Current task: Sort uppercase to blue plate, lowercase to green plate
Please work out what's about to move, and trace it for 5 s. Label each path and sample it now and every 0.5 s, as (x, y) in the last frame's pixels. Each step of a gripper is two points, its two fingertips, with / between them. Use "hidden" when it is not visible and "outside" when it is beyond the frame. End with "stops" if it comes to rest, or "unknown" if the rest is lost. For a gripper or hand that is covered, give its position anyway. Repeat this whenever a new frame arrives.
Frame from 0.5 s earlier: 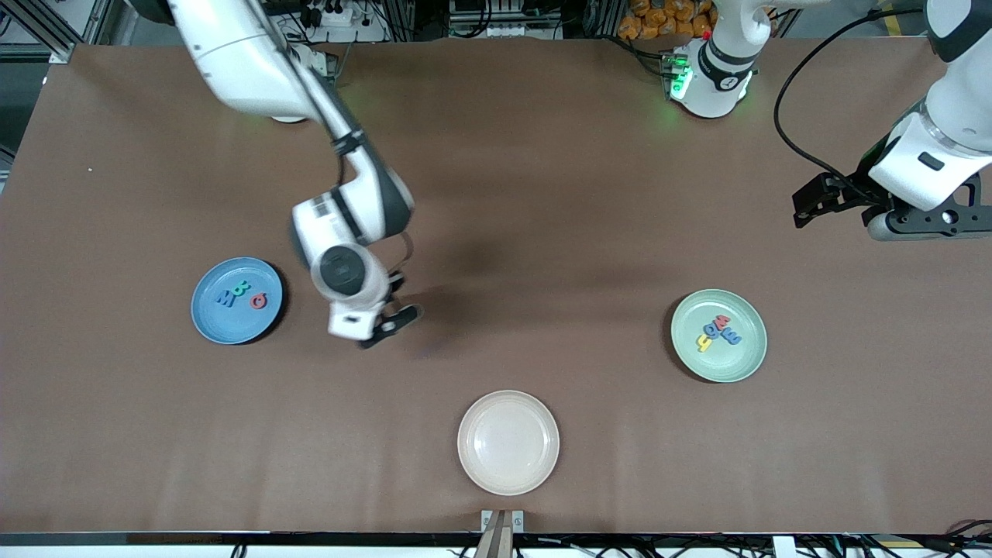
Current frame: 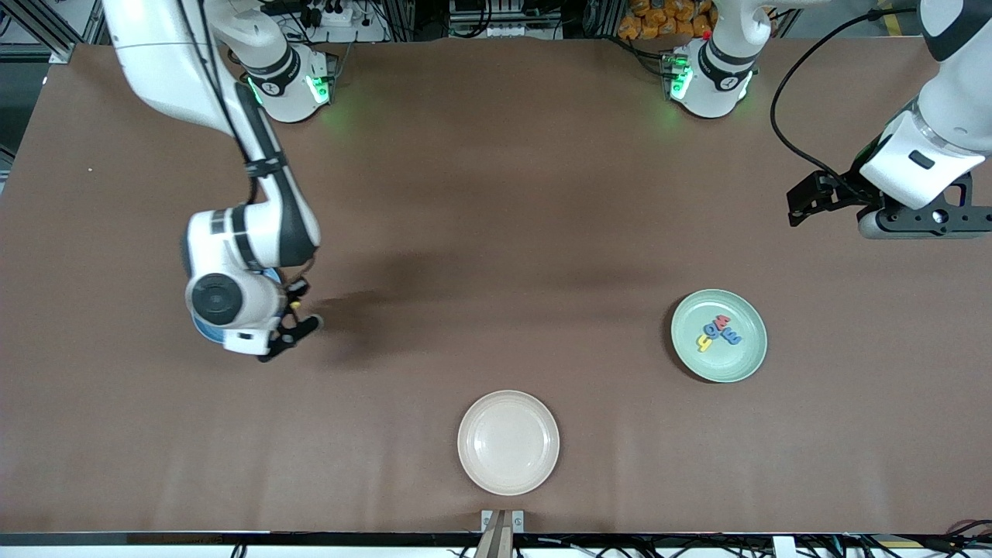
yellow letter H: (295, 305) (276, 292) (258, 279) hidden hidden hidden (254, 277) stops
robot's left gripper: (793, 222)/(856, 222) (795, 223)/(857, 223) (796, 224)/(858, 223) (797, 225)/(859, 223) (796, 226)/(858, 225) (794, 226)/(856, 225) (793, 225)/(856, 224) (798, 222)/(861, 221) (805, 212)/(870, 212) (809, 206)/(875, 208) (811, 196)/(878, 198)
robot's right gripper: (284, 307)/(297, 298) (232, 286)/(245, 278) (245, 274)/(257, 267) (237, 285)/(265, 269) (189, 303)/(231, 289) (102, 296)/(158, 281) (67, 252)/(132, 241) (46, 242)/(113, 232) stops

